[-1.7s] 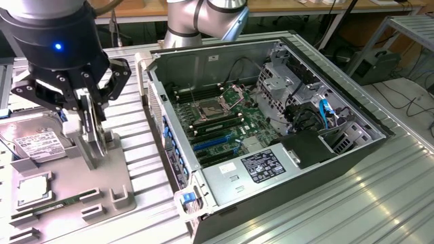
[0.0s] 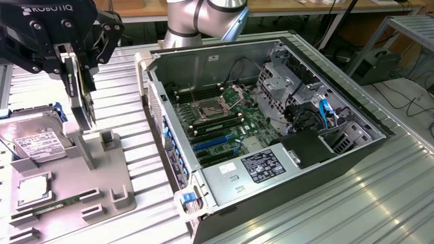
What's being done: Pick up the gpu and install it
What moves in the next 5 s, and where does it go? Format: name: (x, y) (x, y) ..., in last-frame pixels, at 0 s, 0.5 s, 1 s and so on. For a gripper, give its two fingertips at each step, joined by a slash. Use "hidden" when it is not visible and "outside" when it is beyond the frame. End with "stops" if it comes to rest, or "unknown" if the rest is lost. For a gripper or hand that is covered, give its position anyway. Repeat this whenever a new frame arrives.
graphics card with black fan: (79, 91) (83, 90) (88, 89) (92, 88) (101, 86) (109, 85) (117, 83) (125, 82) (134, 81) (143, 79) (152, 78)
gripper: (89, 87)/(74, 90) (90, 87)/(75, 90) (95, 86)/(80, 89) (103, 85)/(88, 87) (110, 83)/(96, 86) (117, 82)/(103, 85) (124, 81)/(110, 84) (130, 80)/(116, 83) (137, 79)/(124, 81) (146, 78)/(134, 80) (156, 76)/(143, 78)

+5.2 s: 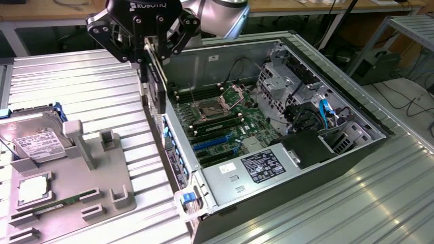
graphics card with black fan: (155, 77) (163, 76) (170, 75) (178, 74) (188, 73) (199, 71) (208, 69) (218, 68) (227, 67) (236, 66) (246, 64)
gripper: (158, 76)/(146, 78) (165, 75)/(153, 77) (171, 74)/(159, 76) (179, 73)/(168, 75) (187, 72)/(176, 74) (201, 70)/(191, 72) (209, 68)/(199, 70) (217, 67)/(207, 69) (225, 66)/(216, 68) (236, 65)/(226, 66) (245, 63)/(236, 65)

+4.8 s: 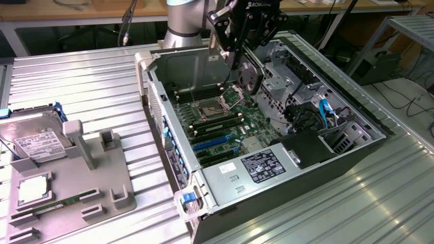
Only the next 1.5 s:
graphics card with black fan: (243, 64) (251, 63) (261, 62) (270, 60)
gripper: (241, 64)/(232, 65) (250, 63)/(241, 64) (260, 62)/(252, 63) (269, 61)/(261, 62)

